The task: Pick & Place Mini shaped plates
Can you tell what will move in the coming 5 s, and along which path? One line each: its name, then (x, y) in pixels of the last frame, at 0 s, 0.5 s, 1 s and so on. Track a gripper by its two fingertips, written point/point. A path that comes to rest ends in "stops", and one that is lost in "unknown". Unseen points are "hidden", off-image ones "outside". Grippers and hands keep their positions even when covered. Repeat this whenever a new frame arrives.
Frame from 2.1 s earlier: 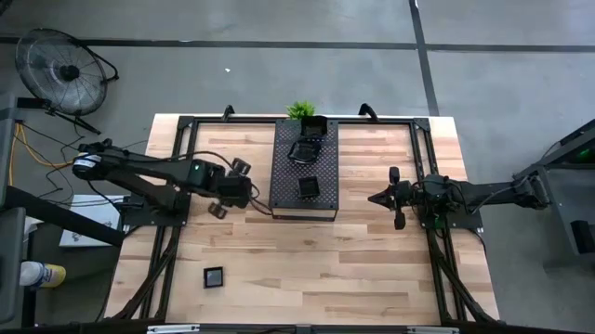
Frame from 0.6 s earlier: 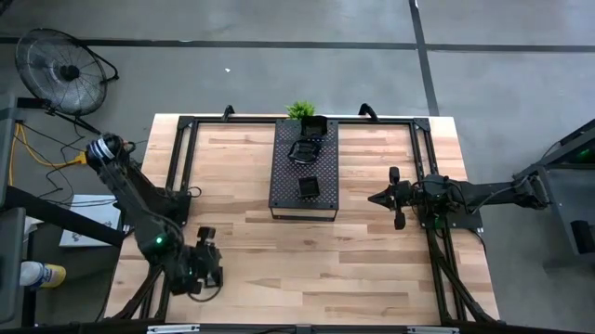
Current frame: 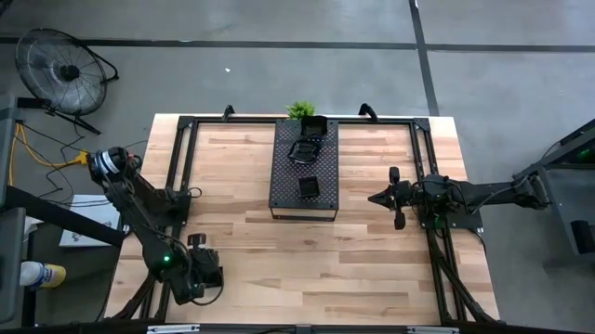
robot's left gripper: (211, 262)/(211, 272) (212, 263)/(212, 273) (208, 267)/(209, 277) (204, 267)/(207, 276) (200, 270)/(204, 278) (202, 257)/(203, 266) (216, 259)/(214, 268) (215, 262)/(213, 272) (215, 262)/(213, 272) (212, 268)/(212, 271) (222, 269)/(222, 269)

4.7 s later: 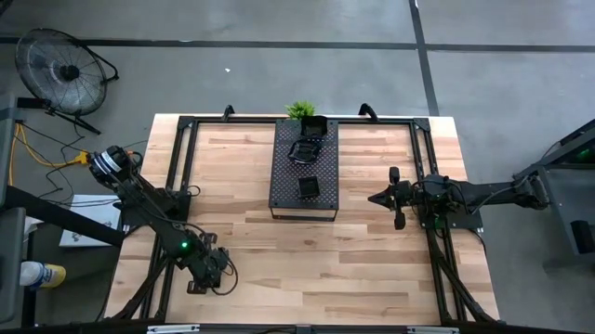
glossy black square mini plate: (212, 277) (232, 270) (266, 248) (288, 210) (301, 184) (306, 176) (307, 173) (307, 179) (307, 184) (305, 187) (302, 187)
robot's left gripper: (212, 270)/(212, 270) (233, 261)/(233, 261) (266, 237)/(266, 237) (287, 196)/(287, 196) (299, 171)/(299, 172) (304, 167)/(304, 167) (303, 167)/(303, 167) (302, 172)/(302, 172) (304, 173)/(304, 173) (302, 175)/(302, 175) (300, 176)/(300, 177)

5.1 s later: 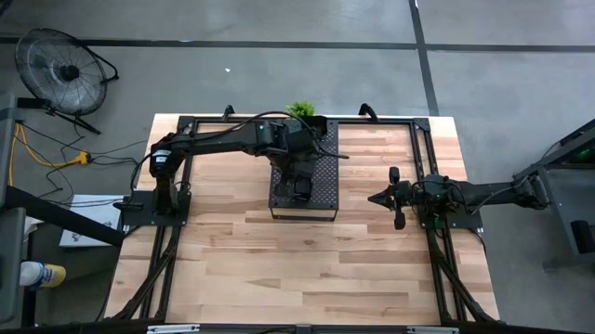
robot's left gripper: (300, 176)/(300, 178) (301, 174)/(300, 179) (307, 153)/(306, 158) (312, 163)/(312, 163) (319, 170)/(319, 170) (314, 165)/(314, 165) (311, 170)/(311, 170) (313, 175)/(313, 175) (310, 166)/(310, 166) (296, 173)/(293, 177) (301, 171)/(294, 182)

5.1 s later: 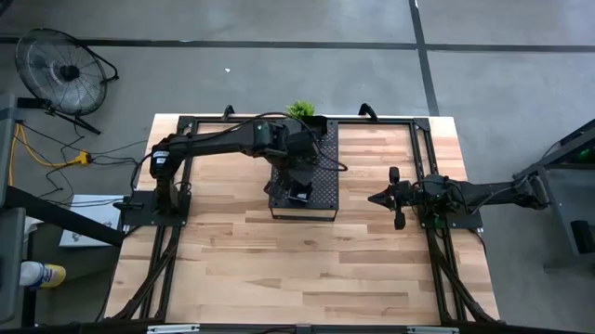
robot's left gripper: (302, 172)/(295, 183) (304, 175)/(297, 185) (306, 175)/(299, 185) (305, 176)/(300, 185) (304, 178)/(301, 182) (303, 177)/(302, 178) (303, 176)/(303, 176) (302, 175)/(302, 175) (298, 175)/(298, 175) (295, 179)/(295, 179) (293, 180)/(293, 180)

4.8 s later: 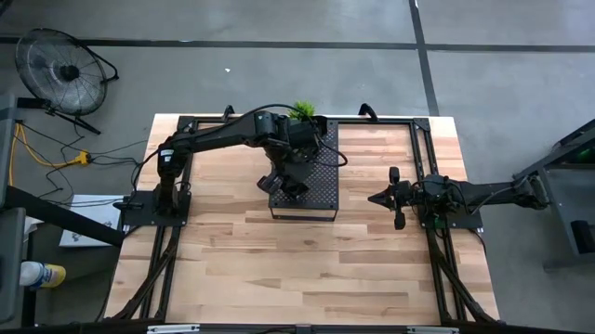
robot's left gripper: (293, 180)/(293, 180) (293, 180)/(293, 180) (293, 182)/(293, 182) (292, 178)/(292, 178) (295, 174)/(292, 177) (294, 168)/(290, 174) (304, 176)/(299, 183) (280, 196)/(276, 203) (254, 195)/(253, 202) (241, 197)/(241, 204) (235, 184)/(236, 192)

